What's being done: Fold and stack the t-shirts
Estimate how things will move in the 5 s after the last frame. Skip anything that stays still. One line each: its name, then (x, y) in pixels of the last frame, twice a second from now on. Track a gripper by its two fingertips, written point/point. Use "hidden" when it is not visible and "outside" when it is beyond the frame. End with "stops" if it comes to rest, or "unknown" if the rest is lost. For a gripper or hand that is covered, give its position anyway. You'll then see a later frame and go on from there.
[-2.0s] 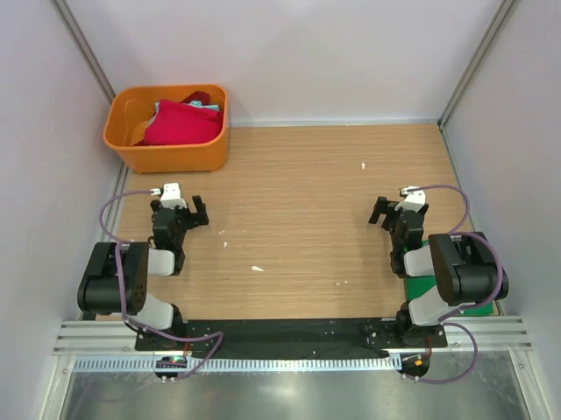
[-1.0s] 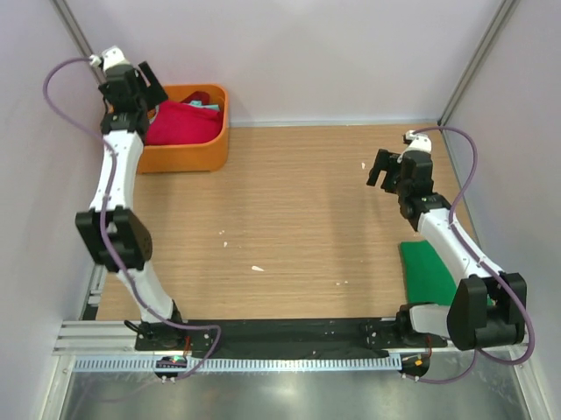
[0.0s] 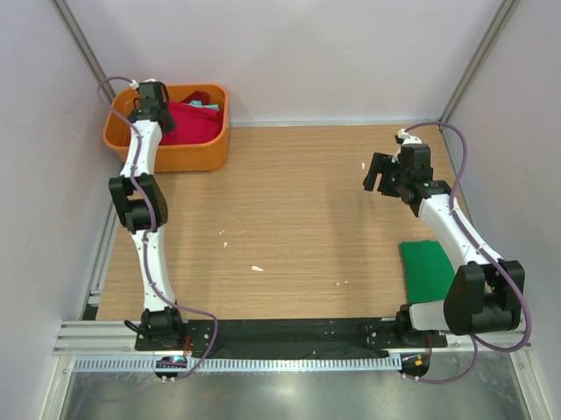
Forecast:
red t-shirt: (182, 123) (182, 123) (182, 123) (182, 123) (182, 123) (182, 122) (187, 110) (197, 65) (259, 306) (260, 300) (263, 269)
robot's left gripper: (167, 129)/(167, 129) (125, 32)/(125, 32) (140, 59)/(155, 48) (190, 103)/(201, 94) (206, 113)/(214, 103) (219, 116)/(219, 116) (201, 67)/(201, 67) outside (221, 231)/(244, 219) (218, 260)/(241, 246) (210, 251)/(233, 237)
robot's right gripper: (365, 182)/(389, 186) (363, 189)/(383, 193) (363, 188)/(383, 193) (360, 195)/(380, 201) (360, 196)/(380, 202) (359, 198)/(380, 204) (359, 193)/(378, 200) (358, 198)/(378, 205) (339, 234)/(358, 238) (289, 298)/(302, 294) (278, 244)/(278, 244)

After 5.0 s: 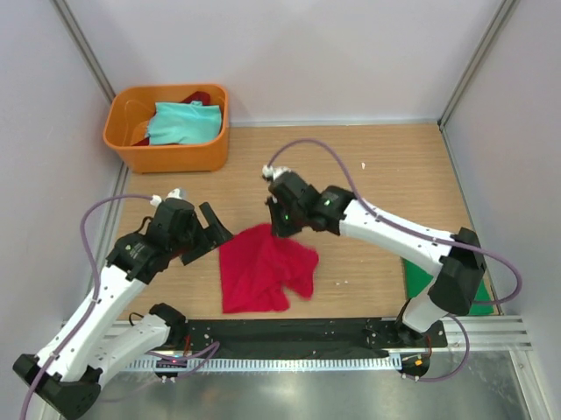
red t-shirt: (263, 267) (275, 172) (277, 240) (277, 240) (277, 240) (267, 209) (245, 140) (316, 238) stops
robot's left gripper: (208, 249)/(231, 235) (182, 237)/(207, 220) (222, 241)/(244, 231) (264, 239)/(283, 234) (280, 234)/(281, 234) (265, 191)/(265, 191) (230, 110)/(230, 110) (333, 254)/(355, 268) (273, 194)/(296, 194) (289, 216)/(309, 215) (296, 217)/(296, 217)
robot's right gripper: (274, 232)/(274, 232) (283, 224)/(285, 223) (323, 250)/(339, 251) (305, 246)/(316, 246) (310, 248)/(320, 249) (301, 205)/(301, 205) (316, 120)/(316, 120) (375, 184)/(382, 187) (343, 219)/(354, 222) (354, 226)/(363, 231) (355, 229)/(357, 230)

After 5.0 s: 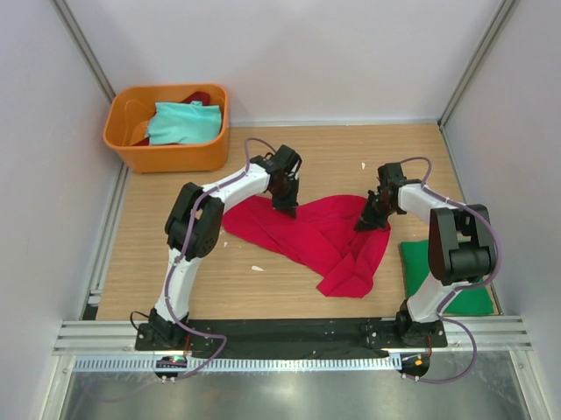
red t-shirt: (316, 238) (312, 216) (309, 208) (309, 208) (308, 208) (304, 203) (282, 140) (284, 201) (288, 204) stops
robot's left gripper: (295, 216)/(295, 216) (265, 164)/(265, 164) (249, 194)/(275, 195) (236, 192)/(258, 193) (254, 195)/(265, 195) (258, 187)/(258, 187) (199, 90)/(199, 90) (166, 234)/(194, 219) (196, 229)/(218, 213) (212, 229)/(238, 225) (199, 226)/(225, 225)
robot's right gripper: (356, 229)/(356, 229) (355, 176)/(355, 176) (358, 200)/(372, 206) (363, 222)/(374, 226) (361, 222)/(371, 225) (372, 215)/(372, 215) (391, 112)/(391, 112) (350, 262)/(355, 264) (343, 236)/(353, 239) (351, 239)/(361, 243) (350, 239)/(360, 243)

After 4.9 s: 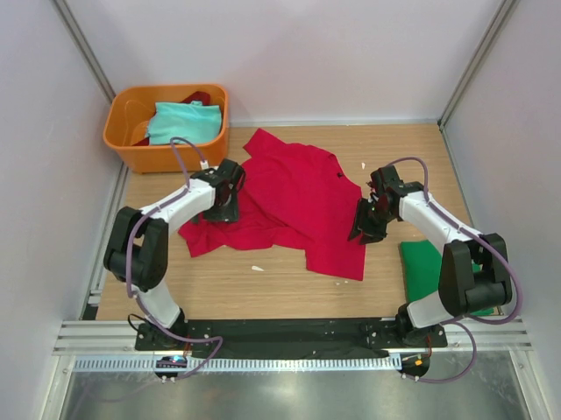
red t-shirt: (288, 204) (288, 206) (287, 207) (286, 208) (291, 210) (317, 219) (317, 219) (317, 219) (317, 219) (317, 219) (301, 199)
robot's left gripper: (200, 223)/(226, 222) (190, 243)/(208, 239) (187, 263)/(201, 252) (217, 204)/(235, 199) (227, 205)/(235, 203) (218, 208)/(233, 206) (219, 216)/(232, 215) (223, 222)/(232, 221) (227, 225)/(230, 225) (226, 209)/(226, 209) (209, 181)/(209, 181)
robot's right gripper: (350, 239)/(359, 242) (351, 247)/(361, 251) (347, 231)/(356, 234) (357, 198)/(361, 200) (358, 202)/(358, 202) (395, 215)/(398, 216) (344, 160)/(351, 163) (319, 142)/(329, 146) (307, 140)/(319, 142) (312, 140)/(312, 140) (327, 105)/(327, 105)

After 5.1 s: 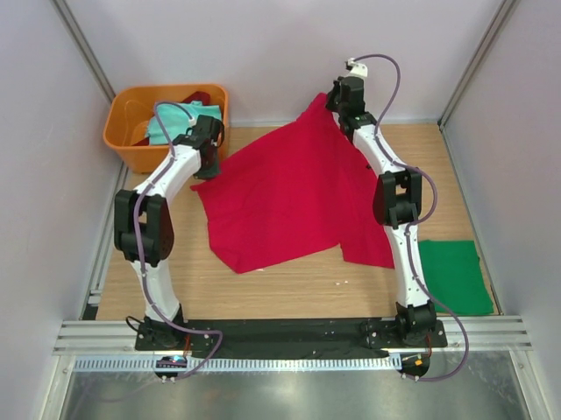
red t-shirt: (298, 194) (307, 194) (307, 194) (309, 204) (307, 228) stops
robot's left gripper: (208, 178)/(208, 178) (189, 171)/(207, 170) (235, 226)/(249, 224) (234, 245)/(246, 240) (218, 265)/(231, 259) (218, 263)/(232, 259) (224, 284)/(234, 283) (222, 288)/(228, 288) (212, 288)/(212, 288) (204, 292)/(220, 283) (222, 282)/(230, 279)
robot's right gripper: (329, 96)/(329, 96) (334, 108)/(351, 113) (359, 167)/(367, 169) (364, 218)/(372, 220) (365, 258)/(372, 262) (364, 245)/(373, 249) (363, 246)/(372, 250) (362, 249)/(372, 253) stops

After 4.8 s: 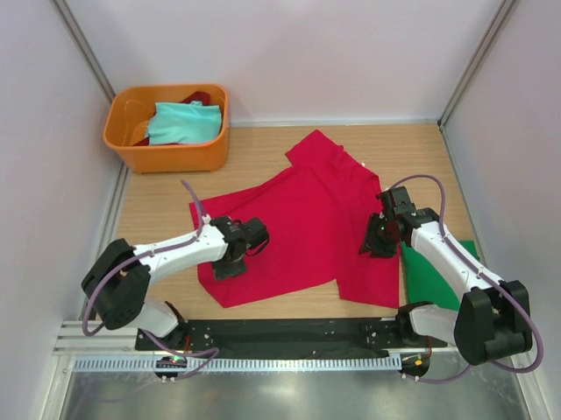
red t-shirt: (307, 230) (307, 230) (307, 230) (307, 230) (304, 231) (304, 231) (305, 238) (305, 245) (306, 251) stops
robot's left gripper: (222, 278)/(232, 275) (220, 288)/(227, 287) (225, 287)/(225, 287) (211, 288)/(211, 288) (195, 294)/(202, 281) (197, 249)/(214, 236) (220, 216)/(229, 212) (225, 237)/(235, 234) (212, 246)/(229, 241) (197, 231)/(212, 227) (187, 240)/(200, 237)
robot's right gripper: (360, 252)/(370, 255) (360, 252)/(370, 255) (361, 252)/(370, 255) (360, 252)/(370, 255) (360, 254)/(369, 257) (354, 233)/(363, 237) (349, 185)/(355, 188) (359, 208)/(366, 212) (368, 228)/(379, 233) (340, 162)/(355, 165) (337, 162)/(349, 164)

